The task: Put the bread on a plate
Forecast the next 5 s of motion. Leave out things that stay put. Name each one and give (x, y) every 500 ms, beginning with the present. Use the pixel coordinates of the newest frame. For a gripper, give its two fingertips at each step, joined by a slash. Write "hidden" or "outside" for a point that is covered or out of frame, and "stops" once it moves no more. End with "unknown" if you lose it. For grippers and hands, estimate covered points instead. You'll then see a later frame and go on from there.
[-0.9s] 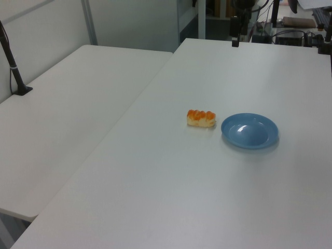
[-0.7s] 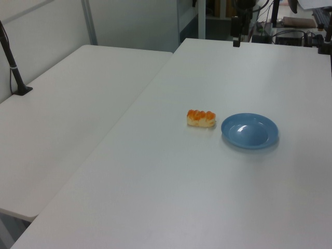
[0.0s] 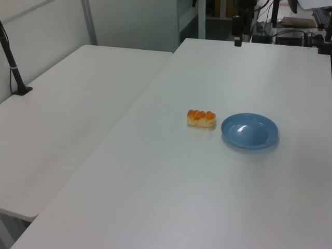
bread roll: (201, 118) (201, 118) (201, 118) (201, 118) (201, 119) (201, 113) (222, 110) (241, 120) (246, 129) stops
gripper: (246, 35)/(238, 46) (241, 46)/(233, 58) (223, 67)/(215, 79) (210, 94)/(203, 107) (204, 111)/(198, 124) (197, 116)/(194, 122) (221, 105)/(219, 111) (240, 123)/(237, 129) (244, 127)/(241, 135) (243, 112)/(237, 126) (238, 72)/(229, 84)

